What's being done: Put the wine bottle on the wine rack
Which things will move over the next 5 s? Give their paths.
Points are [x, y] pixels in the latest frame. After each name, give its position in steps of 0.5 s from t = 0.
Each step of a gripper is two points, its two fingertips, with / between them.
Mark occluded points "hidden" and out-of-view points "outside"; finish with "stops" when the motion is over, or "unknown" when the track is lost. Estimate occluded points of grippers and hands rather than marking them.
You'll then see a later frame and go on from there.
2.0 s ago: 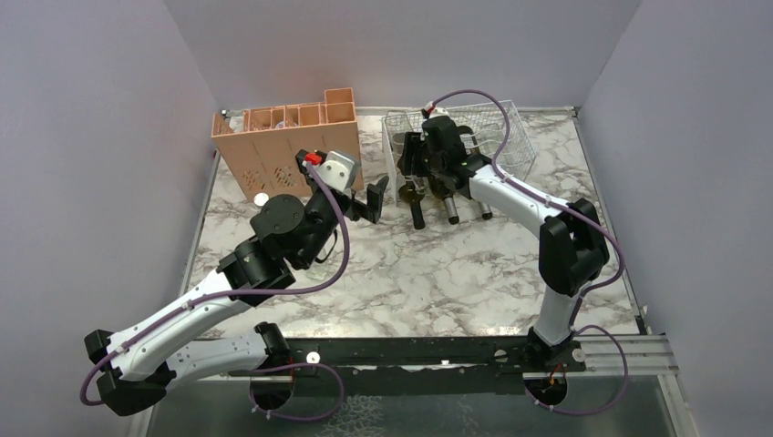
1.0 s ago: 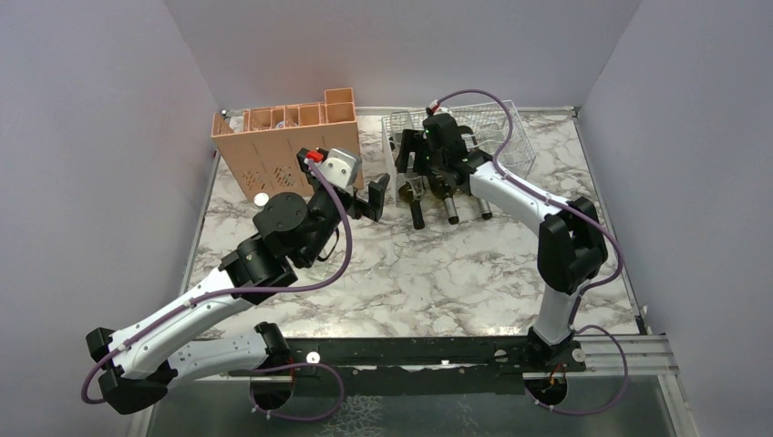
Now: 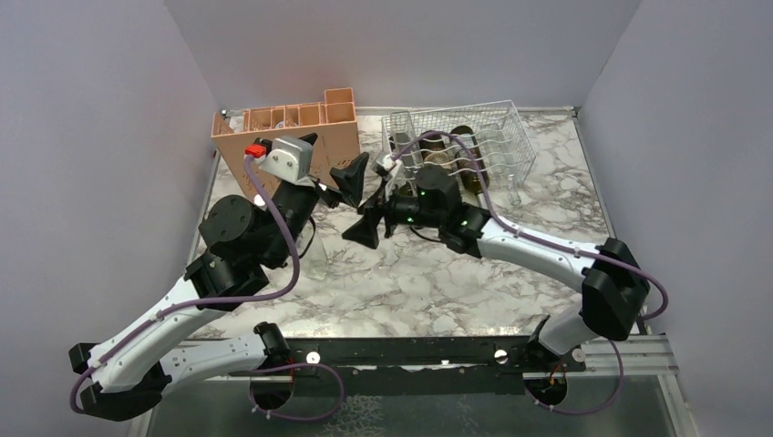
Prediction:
slender clear wine bottle: [312, 251] [313, 252] [315, 254] [338, 249] [376, 239] [409, 232] [417, 233] [424, 235] [423, 243] [416, 252] [410, 256]
robot's left gripper: [318, 133]/[367, 152] [300, 133]/[349, 148] [295, 131]/[345, 146] [299, 133]/[348, 152] [322, 171]/[365, 192] [358, 218]/[388, 247] [395, 235]/[415, 268] [408, 233]/[419, 256] [403, 219]/[408, 242] [398, 219]/[396, 240] [394, 226]/[390, 244]
robot's right gripper: [343, 234]/[356, 213] [297, 235]/[309, 213] [288, 233]/[292, 224] [321, 225]/[327, 216] [381, 208]/[390, 201] [420, 205]/[430, 200] [424, 209]/[433, 203] [432, 212]/[441, 207] [440, 227]/[463, 205] [428, 251]/[449, 226] [415, 281]/[434, 259]

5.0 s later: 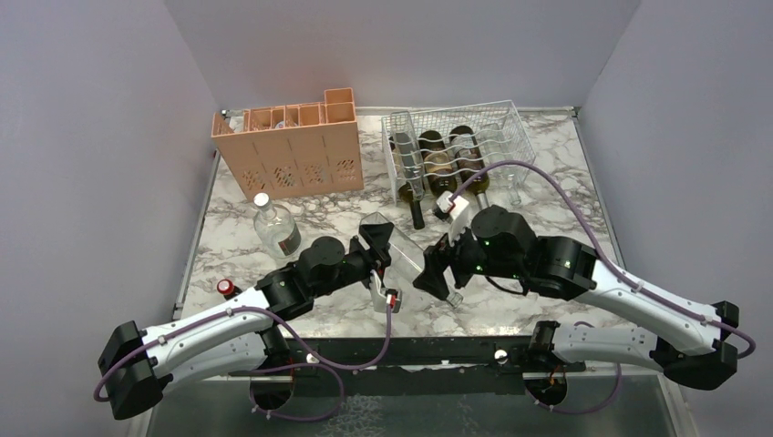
slender clear wine bottle: [409, 256] [404, 257] [403, 254] [411, 227] [424, 153] [452, 135] [444, 144] stops
robot's left gripper: [394, 226]/[390, 244] [391, 227]/[386, 245] [388, 225]/[384, 243] [386, 207]/[389, 237] [371, 187]/[395, 224] [345, 168]/[386, 191] [351, 171]/[391, 191] [349, 173]/[389, 192] [349, 170]/[389, 189] [345, 168]/[385, 188] [332, 147]/[377, 163]
robot's right gripper: [415, 282]/[433, 260] [404, 285]/[421, 269] [402, 278]/[418, 266] [412, 251]/[429, 238] [422, 182]/[444, 174] [451, 157]/[471, 156] [442, 164]/[459, 163] [436, 165]/[453, 164] [435, 164]/[453, 163] [435, 159]/[457, 157] [438, 143]/[458, 140]

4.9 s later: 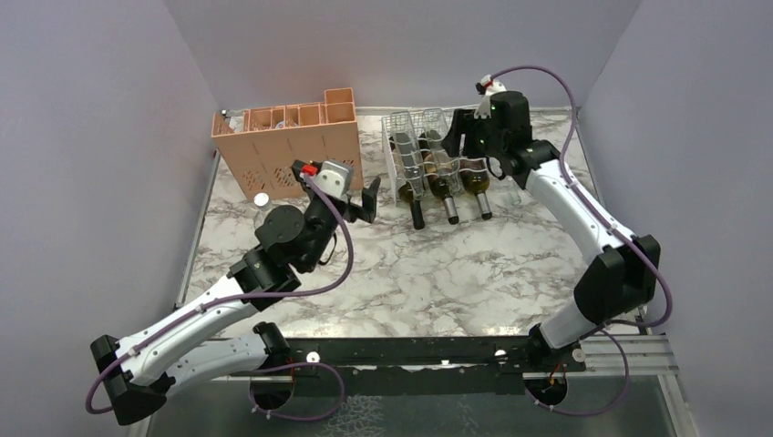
wide clear bottle with white cap: [275, 226] [275, 226] [275, 226] [276, 226] [278, 227] [305, 228] [349, 244] [355, 258] [356, 263] [352, 263] [348, 263]
robot's left gripper: [336, 160]/[379, 178] [297, 133]/[345, 147] [269, 126]/[318, 139] [271, 127]/[320, 139] [260, 124]/[310, 136] [255, 136]/[306, 143] [294, 177]/[339, 179] [315, 195]/[353, 194] [306, 234]/[340, 228] [314, 238]/[347, 233] [314, 239]/[347, 232]
robot's right gripper: [442, 144]/[463, 143] [376, 175]/[394, 165] [291, 226]/[308, 205] [254, 215]/[272, 194] [257, 209]/[264, 200] [309, 216]/[318, 208] [362, 244]/[370, 237] [384, 275]/[392, 268] [387, 293]/[394, 285] [379, 293]/[388, 285] [369, 290]/[377, 281]

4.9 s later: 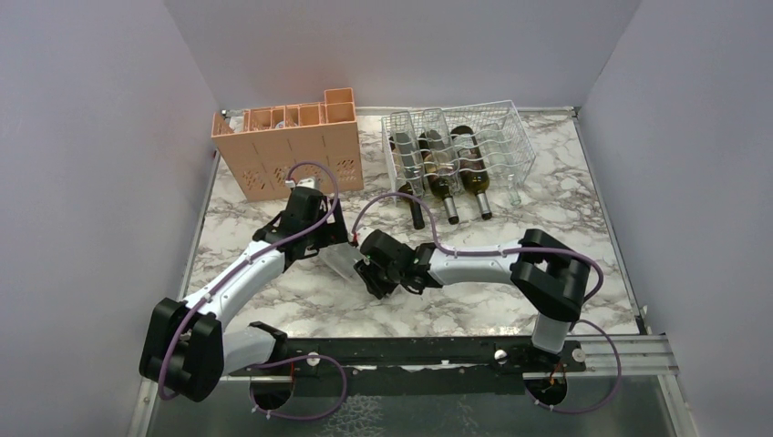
wide clear bottle with white cap: [348, 263] [346, 260] [351, 253] [358, 229] [381, 168] [456, 132] [492, 120] [477, 129] stops
robot's left gripper: [314, 239]/[347, 232] [312, 238]/[345, 231] [303, 210]/[338, 203] [284, 189]/[321, 180] [269, 185]/[308, 174] [272, 185]/[311, 175] [289, 190]/[326, 183] [298, 194]/[334, 188] [307, 197]/[342, 193] [305, 194]/[341, 191] [291, 180]/[330, 180]
robot's right gripper: [370, 290]/[378, 281] [370, 289]/[377, 281] [384, 290]/[391, 282] [389, 268]/[396, 260] [398, 208]/[408, 201] [475, 159]/[487, 158] [483, 159]/[493, 160] [473, 165]/[483, 166] [470, 165]/[480, 165] [468, 151]/[492, 151] [486, 171]/[517, 176]

